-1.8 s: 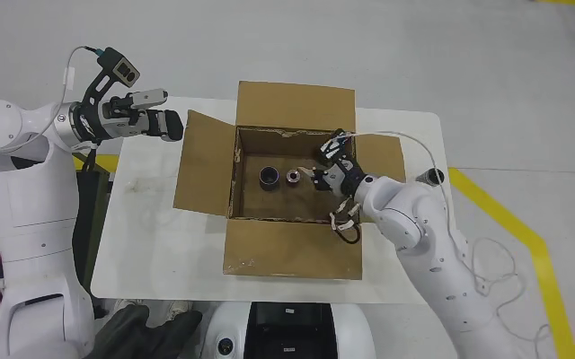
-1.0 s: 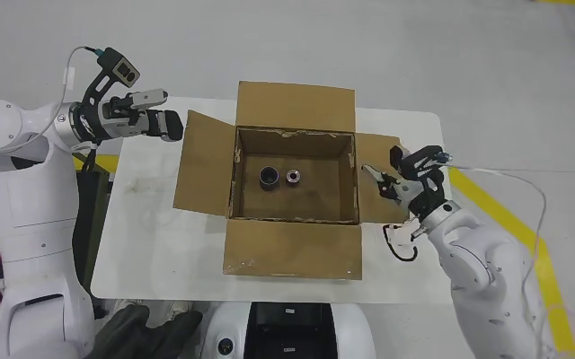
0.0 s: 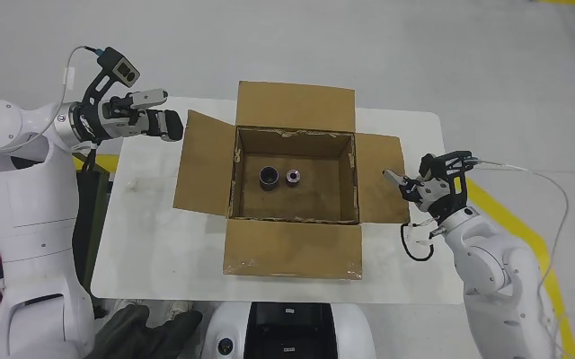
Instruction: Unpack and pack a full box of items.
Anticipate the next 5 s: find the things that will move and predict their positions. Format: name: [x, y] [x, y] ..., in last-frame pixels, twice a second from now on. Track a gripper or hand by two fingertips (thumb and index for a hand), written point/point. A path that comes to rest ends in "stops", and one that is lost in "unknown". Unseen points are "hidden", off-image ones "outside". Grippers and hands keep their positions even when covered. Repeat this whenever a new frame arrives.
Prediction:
dark metal cylinder: hidden [429, 179] [429, 179] [429, 179] [429, 179] [429, 179] [434, 176] [447, 168] [455, 155] [432, 149] [395, 149]
robot's right gripper: [381, 174]/[427, 159] [406, 165]/[458, 158] [425, 167]/[473, 168] [416, 170]/[461, 172] [410, 173]/[453, 176] [417, 176]/[438, 177] [422, 173]/[439, 174] [437, 166]/[456, 166] [448, 151]/[470, 150] [419, 149]/[443, 143] [378, 155]/[400, 143]

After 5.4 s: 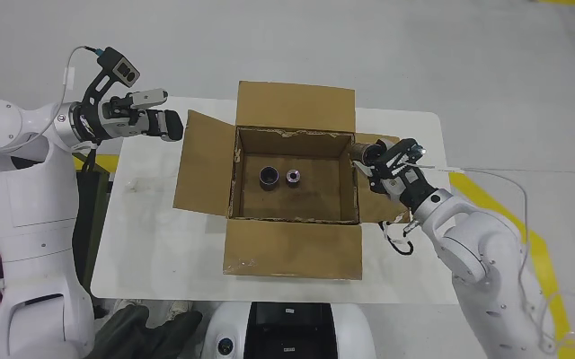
dark metal cylinder: [367, 154] [367, 154] [362, 156] [335, 165] [319, 172] [318, 175] stops
robot's right gripper: [353, 161]/[374, 145] [354, 161]/[374, 145] [350, 164]/[370, 147] [314, 178]/[330, 160] [308, 177]/[322, 162] [309, 180]/[322, 166] [306, 184]/[321, 168] [299, 192]/[329, 160] [291, 199]/[327, 157] [288, 204]/[325, 156] [335, 202]/[363, 158]

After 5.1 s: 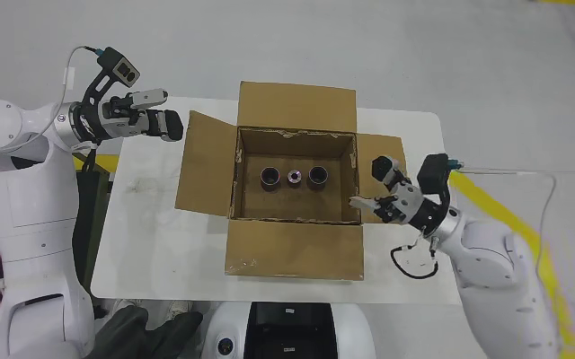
robot's right gripper: [348, 203]/[375, 161] [371, 199]/[396, 163] [369, 200]/[394, 164] [407, 192]/[412, 172] [421, 181]/[422, 178] [403, 191]/[402, 191] [410, 205]/[398, 194] [406, 229]/[383, 201] [362, 243]/[348, 208] [321, 231]/[325, 202] [313, 226]/[319, 198]

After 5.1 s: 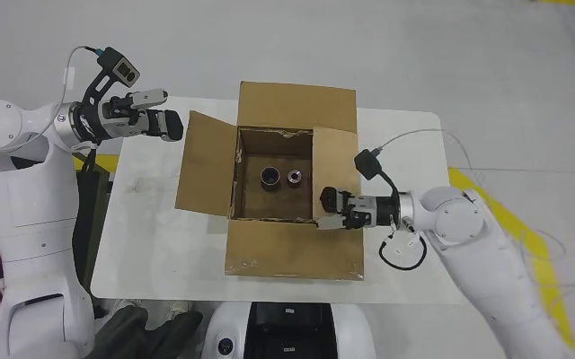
robot's left gripper: [188, 125]/[162, 93] [188, 125]/[161, 93] [188, 125]/[161, 93] [188, 125]/[162, 93] [185, 119]/[164, 91] [187, 117]/[189, 90] [210, 131]/[210, 107] [219, 128]/[207, 102] [247, 130]/[244, 104] [271, 144]/[281, 121] [274, 152]/[296, 136]
robot's right gripper: [318, 226]/[321, 197] [395, 196]/[386, 173] [417, 186]/[406, 169] stops

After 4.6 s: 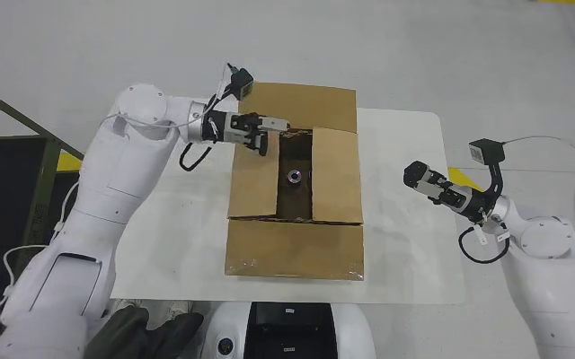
robot's left gripper: [273, 146]/[287, 125] [274, 153]/[296, 137] [266, 142]/[279, 120] [231, 109]/[227, 77] [218, 85]/[222, 52] [219, 85]/[222, 50] [217, 85]/[222, 51] [224, 87]/[231, 51] [238, 93]/[245, 56] [248, 94]/[248, 50] [249, 98]/[242, 51]

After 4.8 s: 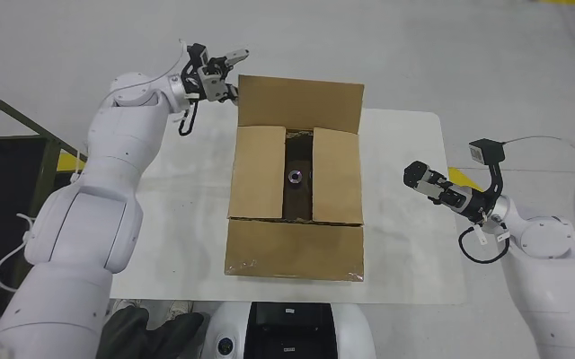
cardboard box: [296, 179] [296, 189] [296, 196] stops
robot's left gripper: [249, 96]/[245, 49] [245, 107]/[232, 58] [249, 118]/[239, 69] [248, 128]/[244, 83] [248, 138]/[252, 100] [252, 135]/[253, 101] [252, 148]/[255, 117] [252, 155]/[258, 127] stops
robot's right gripper: [417, 186]/[406, 169] [417, 186]/[406, 169] [417, 186]/[406, 169] [417, 186]/[406, 169] [417, 186]/[406, 169] [417, 186]/[406, 169] [417, 186]/[406, 169] [417, 186]/[406, 169] [417, 186]/[406, 169] [417, 186]/[406, 169] [410, 193]/[399, 181]

